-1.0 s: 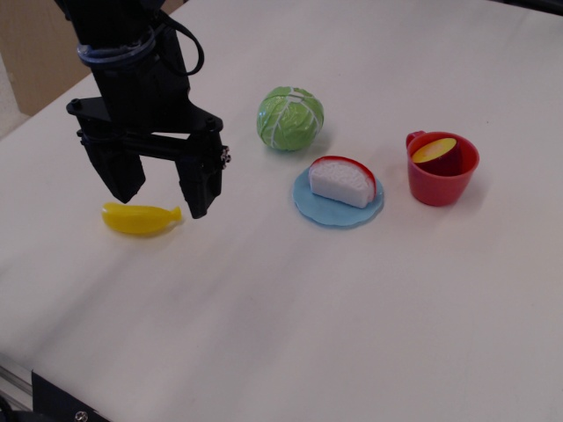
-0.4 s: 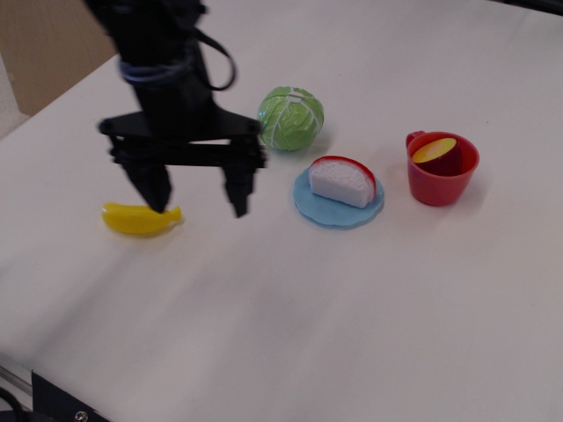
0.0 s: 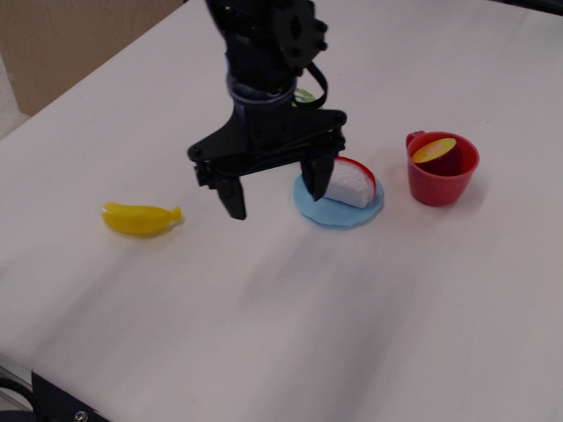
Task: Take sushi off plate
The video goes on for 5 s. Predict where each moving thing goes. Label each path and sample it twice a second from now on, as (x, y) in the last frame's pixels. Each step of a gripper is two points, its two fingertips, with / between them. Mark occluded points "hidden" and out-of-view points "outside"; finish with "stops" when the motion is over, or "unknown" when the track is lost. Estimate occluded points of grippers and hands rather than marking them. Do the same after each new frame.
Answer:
red and white toy sushi: (342, 182) (342, 182) (342, 182) (343, 182) (343, 182) (333, 161) (259, 154) (184, 157) (167, 173) (171, 175) (175, 178)
black robot gripper: (239, 219)/(317, 200) (314, 183)/(375, 148) (336, 183)/(386, 143) (334, 193)/(379, 158) (333, 202)/(371, 172) (323, 177)/(360, 152) (246, 173)/(285, 147) (174, 177)/(210, 150) (159, 193)/(193, 166) (154, 172)/(197, 138) (150, 151)/(201, 110)

